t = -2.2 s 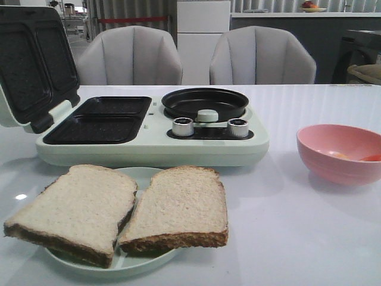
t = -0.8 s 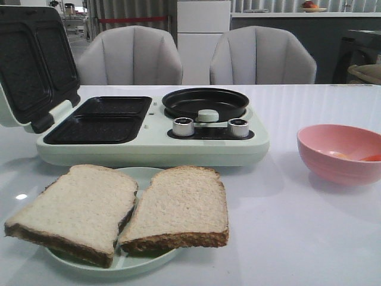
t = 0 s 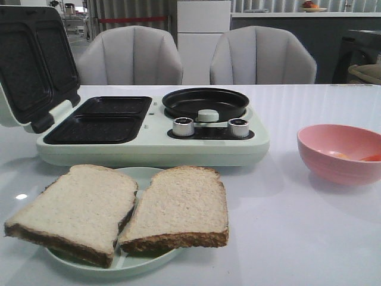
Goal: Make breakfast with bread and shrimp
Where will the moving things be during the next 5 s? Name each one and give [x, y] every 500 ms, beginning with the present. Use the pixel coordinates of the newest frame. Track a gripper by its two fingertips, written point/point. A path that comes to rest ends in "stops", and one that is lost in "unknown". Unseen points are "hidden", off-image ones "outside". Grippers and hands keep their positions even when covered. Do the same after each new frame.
pale bread slice: [74, 213] [74, 213] [74, 213] [74, 213] [74, 213] [74, 213] [75, 212] [72, 176] [67, 133] [62, 90] [77, 83]
robot's left gripper: outside outside outside outside outside [32, 203]/outside [48, 218]/[10, 261] [37, 224]/[24, 238] [26, 182]/[15, 196] [11, 87]/[3, 102] [72, 16]/[70, 27]

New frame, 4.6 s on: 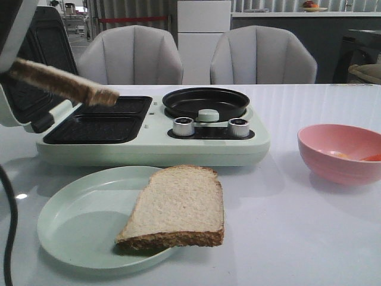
pale bread slice: [61, 81] [81, 83] [100, 85] [113, 91] [115, 99] stops
robot's left gripper: [16, 65]/[10, 79] [81, 16]/[80, 26] [99, 59]/[97, 67] [101, 86]/[98, 100] [93, 80]/[92, 109] [83, 47]/[90, 77] outside outside outside stops

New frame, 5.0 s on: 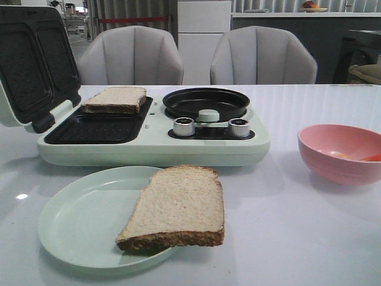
pale bread slice: [176, 208] [176, 208] [176, 208] [176, 208] [176, 207] [176, 204] [177, 201] [142, 151] [98, 98] [89, 101] [98, 118]
robot's right gripper: outside outside outside [272, 141]/[313, 158] [212, 177]/[245, 195] [195, 186]/[222, 205] [195, 174]/[209, 185] [164, 63]/[176, 76] [108, 51]/[120, 62] [96, 65]/[116, 81] [98, 52]/[126, 70]

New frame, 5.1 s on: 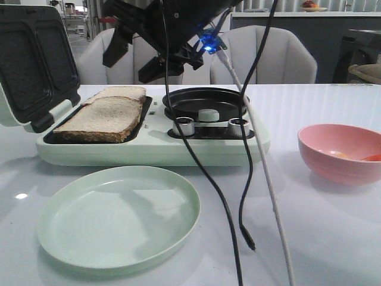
robot's right gripper: [105, 59]/[134, 74] [158, 36]/[190, 43] [248, 6]/[284, 13] outside outside outside outside stops

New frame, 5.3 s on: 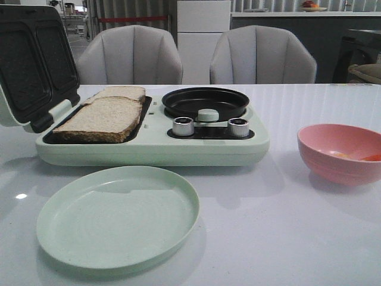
pale bread slice: [100, 120] [100, 120] [103, 123] [105, 125] stops
hinged sandwich maker lid: [35, 67] [37, 66] [64, 79] [90, 93] [111, 104] stops
mint green breakfast maker: [154, 129] [154, 129] [157, 130] [160, 131] stops
robot's left gripper: outside [0, 38]/[6, 23] [75, 31]/[85, 21] [131, 67]/[146, 64] [143, 81]/[175, 77] [138, 18]/[173, 13] outside outside outside outside outside

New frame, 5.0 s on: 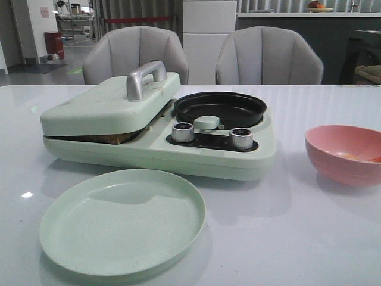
pink bowl with shrimp: [349, 155] [349, 155] [349, 155] [349, 155] [349, 155] [349, 155] [349, 155] [349, 155] [347, 151] [336, 127] [325, 103]
robot's right gripper: outside outside outside outside outside outside outside outside [371, 136]/outside [370, 148]/outside [364, 118]/[377, 119]

